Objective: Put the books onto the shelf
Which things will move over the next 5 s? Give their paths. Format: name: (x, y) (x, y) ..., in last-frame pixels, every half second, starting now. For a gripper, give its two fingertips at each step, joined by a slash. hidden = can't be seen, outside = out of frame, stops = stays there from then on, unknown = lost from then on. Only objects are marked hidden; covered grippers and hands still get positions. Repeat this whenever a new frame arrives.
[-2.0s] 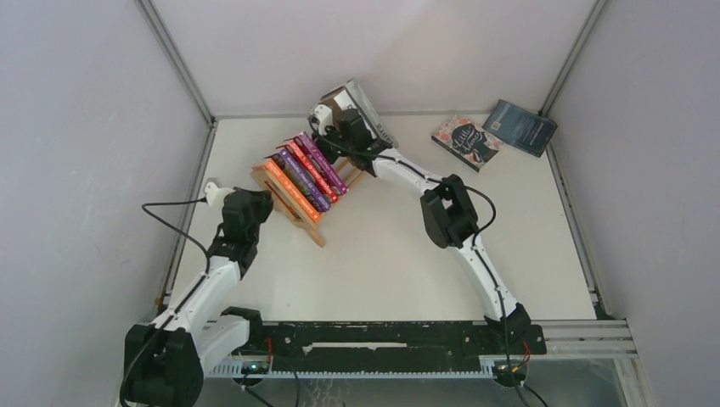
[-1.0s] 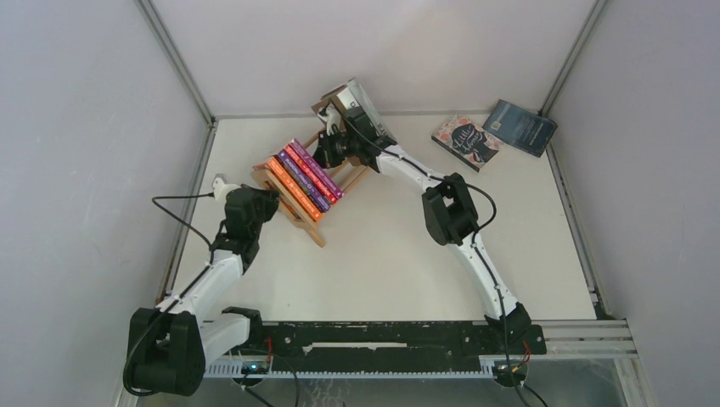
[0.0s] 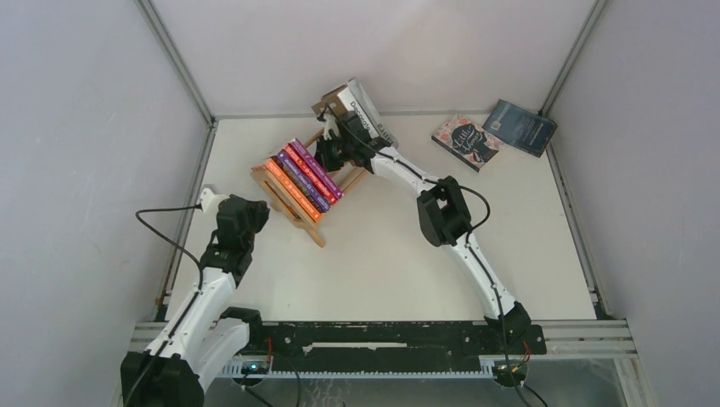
robot's left gripper: (262, 202)/(262, 202) (267, 192)/(267, 192) (273, 186)/(273, 186) (274, 187)/(274, 187) (273, 189)/(273, 189) (266, 186)/(266, 186) (259, 186)/(259, 186) (253, 190)/(253, 190) (249, 194)/(249, 194) (251, 196)/(252, 195) (271, 196)/(291, 180)
robot's right gripper: (308, 173)/(308, 173) (305, 177)/(305, 177) (304, 177)/(304, 177) (302, 179)/(302, 179) (302, 181)/(302, 181) (307, 177)/(308, 177) (314, 178)/(316, 177) (318, 177)/(323, 175) (324, 177)/(330, 174) (331, 172)/(340, 168) (361, 148)/(381, 143)

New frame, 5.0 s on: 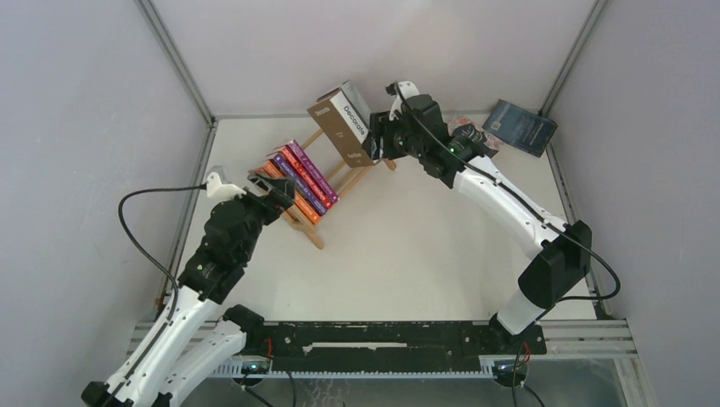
floral Little Women book: (467, 143) (467, 143) (467, 143) (467, 143) (467, 143) (466, 143) (461, 144) (451, 146) (444, 147) (438, 148) (438, 148)
robot's left gripper: (271, 194)/(292, 178) (264, 181)/(287, 168) (272, 180)/(297, 170) (283, 178)/(310, 171) (287, 180)/(314, 172) (283, 175)/(309, 166) (277, 172)/(302, 164) (265, 179)/(290, 172) (254, 193)/(279, 187) (257, 191)/(283, 183) (270, 188)/(296, 178)
robot's right gripper: (364, 146)/(385, 141) (403, 128)/(426, 131) (442, 112)/(461, 119) (469, 100)/(482, 109) (485, 118)/(495, 128) (487, 129)/(495, 137) (481, 132)/(489, 140) (462, 140)/(472, 147) (449, 152)/(462, 158) (448, 108)/(462, 115) (435, 116)/(447, 126)

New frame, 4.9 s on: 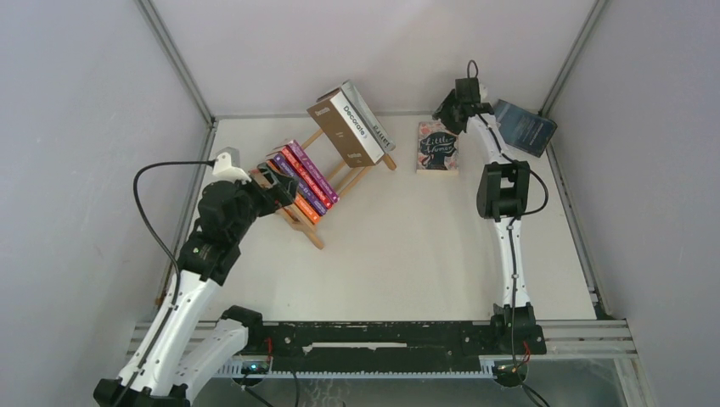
floral Little Women book: (438, 148) (438, 148) (438, 150) (438, 159) (438, 180) (444, 210) (447, 217) stops
robot's left gripper: (269, 188)/(295, 178) (277, 178)/(303, 168) (283, 176)/(309, 165) (268, 174)/(294, 165) (256, 190)/(281, 182) (263, 212)/(286, 207) (268, 222)/(290, 219) (299, 208)/(323, 207) (336, 175)/(363, 180) stops
robot's right gripper: (436, 118)/(448, 127) (432, 104)/(440, 117) (430, 104)/(441, 125) (427, 111)/(439, 133) (418, 134)/(434, 155) (410, 168)/(428, 187) (412, 153)/(435, 170) (476, 108)/(497, 129) (509, 120)/(527, 142) (528, 131)/(540, 155) (543, 135)/(552, 159)

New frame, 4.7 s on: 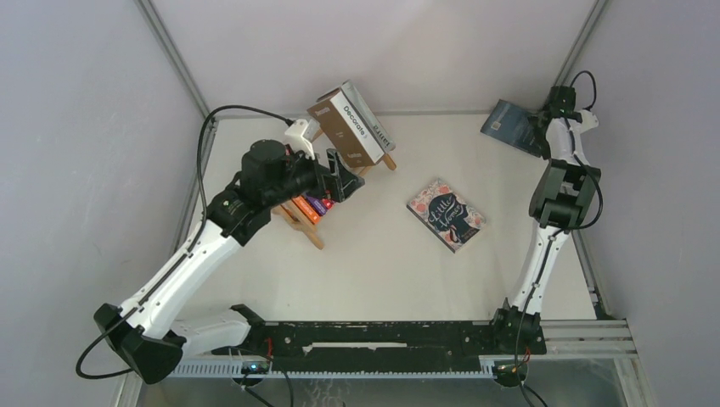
dark blue book: (518, 128) (518, 128) (518, 128) (517, 127) (500, 125) (469, 124) (458, 125) (448, 126) stops
robot's left gripper: (337, 174)/(363, 180) (337, 180)/(363, 185) (331, 176)/(358, 179) (331, 176)/(357, 178) (329, 176)/(355, 179) (321, 182)/(347, 186) (318, 183)/(344, 188) (319, 184)/(345, 188) (314, 189)/(341, 190) (306, 186)/(332, 188) (298, 185)/(324, 188)
robot's right gripper: (538, 131)/(548, 155) (542, 132)/(550, 156) (539, 134)/(548, 158) (538, 131)/(547, 154) (523, 130)/(536, 151) (471, 127)/(488, 145) (469, 130)/(491, 144) (466, 96)/(489, 106) (461, 125)/(481, 134) (460, 139)/(482, 151) (459, 142)/(475, 152)

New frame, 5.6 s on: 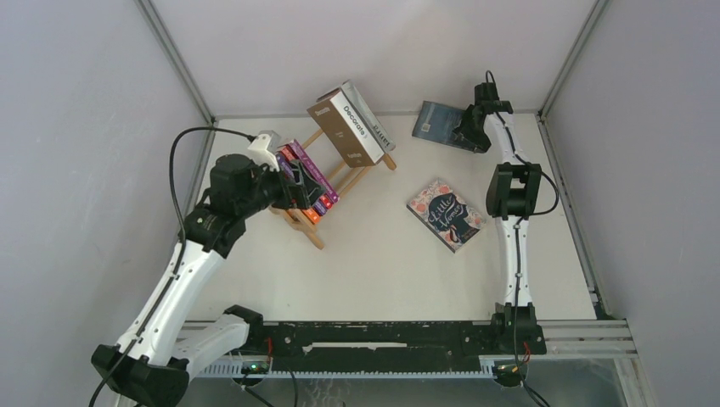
dark blue book: (447, 126) (447, 126) (442, 125) (433, 125) (425, 126) stops
robot's left gripper: (297, 185)/(324, 188) (303, 184)/(329, 186) (305, 179)/(331, 179) (298, 177)/(325, 179) (292, 186)/(318, 188) (296, 193)/(321, 194) (298, 194)/(324, 193) (301, 189)/(327, 188) (299, 190)/(325, 189) (290, 192)/(315, 192) (284, 196)/(310, 194)
robot's right gripper: (459, 140)/(478, 152) (468, 138)/(485, 149) (465, 137)/(473, 144) (461, 139)/(461, 139) (454, 145)/(454, 145) (452, 157)/(452, 157) (434, 103)/(442, 108) (430, 122)/(448, 139) (430, 125)/(447, 144) (436, 145)/(455, 163) (439, 140)/(458, 158)

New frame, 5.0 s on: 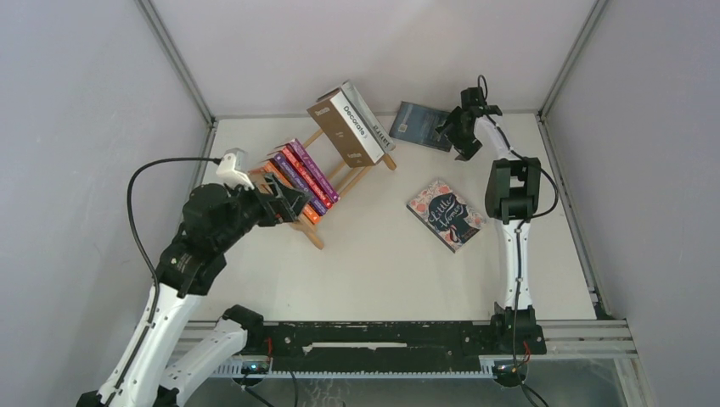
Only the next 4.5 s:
floral Little Women book: (447, 216) (447, 216) (447, 216) (447, 216) (447, 216) (447, 216) (444, 217) (439, 218) (434, 219) (429, 219)
robot's left gripper: (282, 197)/(308, 194) (265, 215)/(291, 204) (263, 231)/(284, 216) (281, 241)/(298, 229) (327, 255)/(347, 249) (385, 245)/(410, 241) (408, 239)/(434, 235) (411, 235)/(436, 228) (410, 229)/(433, 221) (408, 224)/(431, 216)
robot's right gripper: (438, 140)/(457, 158) (409, 131)/(433, 143) (413, 143)/(437, 153) (440, 160)/(462, 168) (461, 184)/(482, 193) (468, 188)/(487, 200) (458, 199)/(476, 210) (446, 209)/(464, 220) (439, 222)/(457, 232) (435, 226)/(449, 234)

